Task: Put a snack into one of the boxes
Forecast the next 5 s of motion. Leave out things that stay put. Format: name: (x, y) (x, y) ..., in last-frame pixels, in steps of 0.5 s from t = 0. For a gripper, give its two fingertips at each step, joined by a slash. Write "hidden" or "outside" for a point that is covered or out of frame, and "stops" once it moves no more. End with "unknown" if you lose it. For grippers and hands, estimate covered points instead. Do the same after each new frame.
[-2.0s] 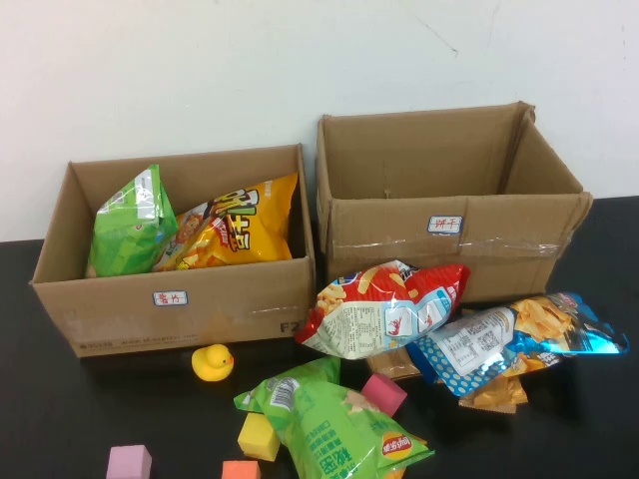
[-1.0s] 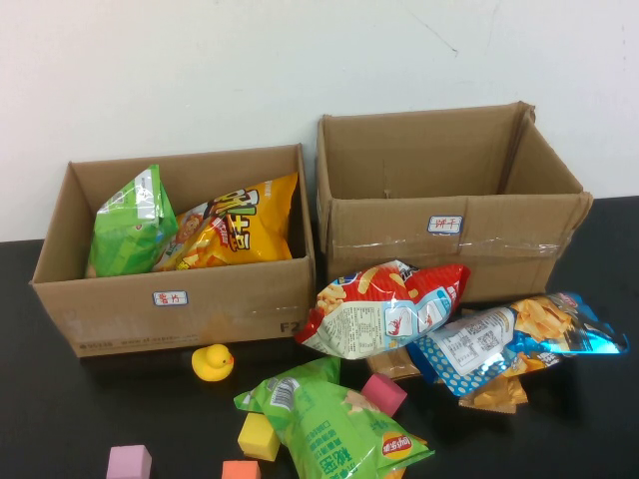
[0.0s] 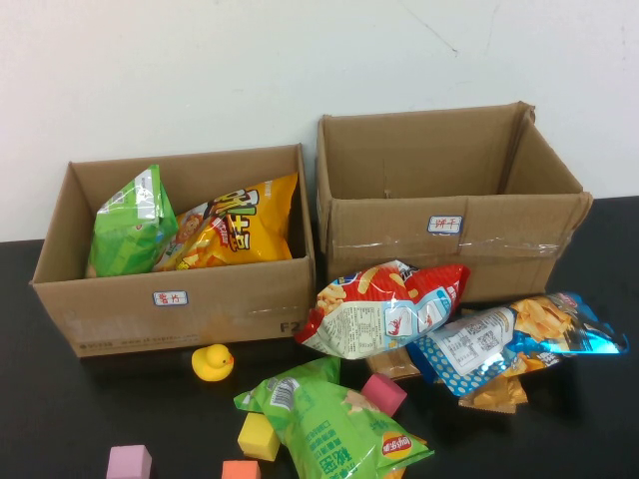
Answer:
green Lay's chip bag: (332, 423) (332, 423) (332, 423) (332, 423) (332, 423) (332, 423) (332, 423) (332, 423) (332, 423) (327, 437) (324, 429)
small orange snack packet: (387, 451) (387, 451) (387, 451) (387, 451) (387, 451) (387, 451) (387, 451) (387, 451) (387, 451) (387, 451) (405, 456)
robot's left gripper: outside outside outside outside outside (111, 397)/(111, 397) (250, 426)/(263, 452) (319, 402)/(352, 475) (348, 414)/outside (346, 442)/outside (358, 461)/(359, 464)

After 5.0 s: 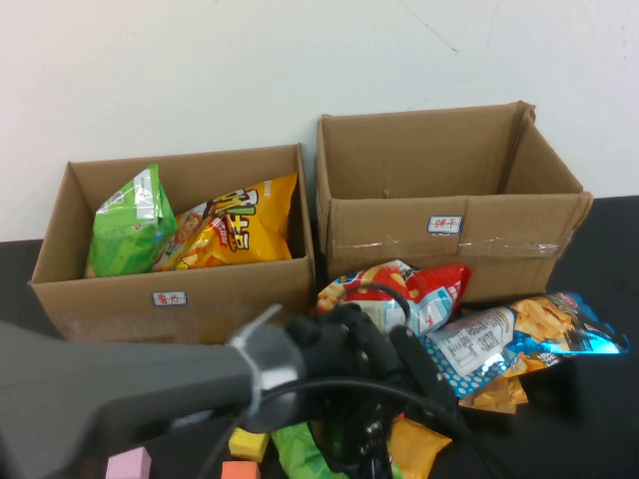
green Lay's chip bag: (324, 429) (349, 321) (163, 108) (211, 142) (218, 190) (222, 190) stops
robot's left gripper: (358, 461)/(359, 464) (348, 320)/(349, 320) (138, 71)/(139, 71) (203, 101)/(204, 101) (200, 209)/(213, 205) (132, 95)/(181, 96) (53, 171)/(54, 171) outside outside outside outside
robot's right gripper: outside outside outside outside outside outside outside outside outside (600, 457)/(600, 457) (557, 459)/(560, 450)

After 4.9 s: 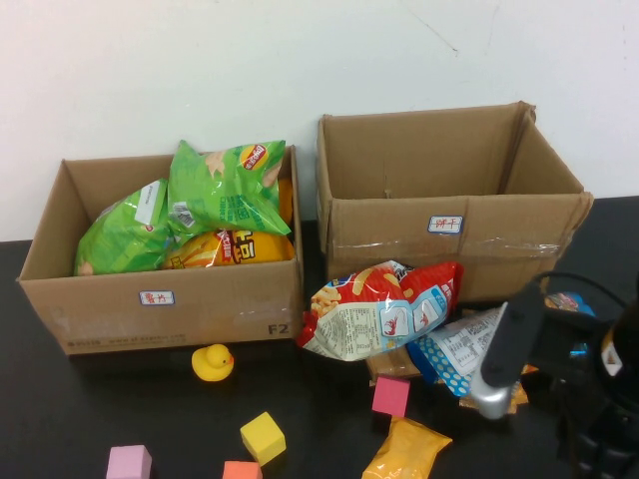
small orange snack packet: (405, 456) (405, 456) (405, 456) (405, 456) (405, 456) (403, 458) (399, 464) (430, 342) (479, 154) hidden hidden
robot's right gripper: (571, 458)/(572, 455) outside/(544, 447) (457, 470)/(481, 427) (376, 463)/(419, 446) (364, 452)/(412, 460) (385, 456)/(433, 461) (386, 459)/(416, 460) (384, 390)/(414, 376) (483, 115)/(514, 102) (454, 141)/(490, 127) outside

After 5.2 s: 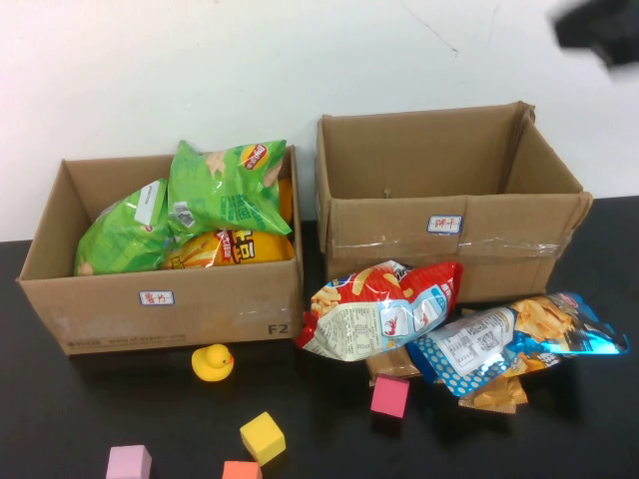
robot's right gripper: (577, 22)/(577, 22) outside outside outside outside stops

